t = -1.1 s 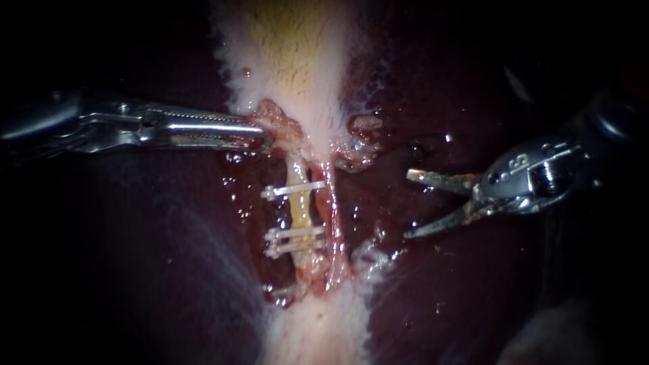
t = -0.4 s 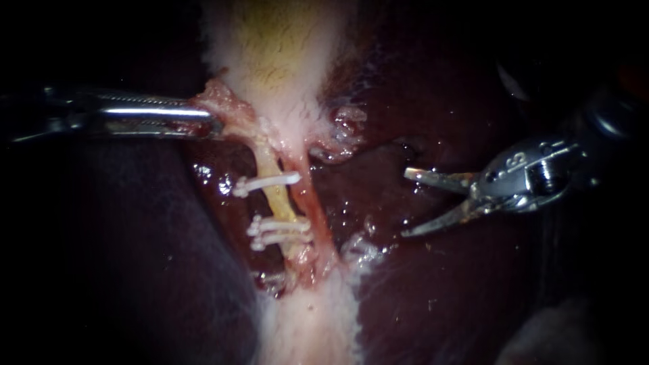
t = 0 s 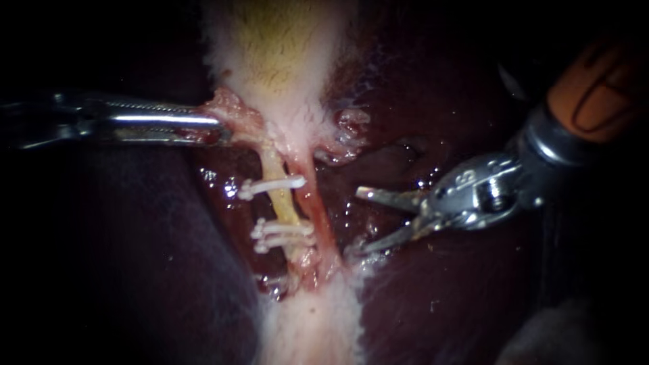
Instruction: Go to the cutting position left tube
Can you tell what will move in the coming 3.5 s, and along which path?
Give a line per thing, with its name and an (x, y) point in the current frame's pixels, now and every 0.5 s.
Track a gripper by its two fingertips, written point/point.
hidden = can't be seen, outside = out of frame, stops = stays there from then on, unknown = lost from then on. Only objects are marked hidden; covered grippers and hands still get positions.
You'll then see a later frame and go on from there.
yellowish tube with white clips: (283, 204) (285, 206) (285, 208) (285, 208) (270, 214) (256, 215) stops
left gripper: (229, 126)/(227, 137) (233, 130)/(231, 140) (233, 132)/(231, 142) (234, 132)/(232, 142) stops
right gripper: (358, 192)/(358, 251) (309, 206)/(308, 261) (295, 197)/(286, 248) (286, 196)/(268, 240) (236, 210)/(244, 259) (212, 214)/(214, 261) (201, 215)/(201, 259) (195, 213)/(195, 258)

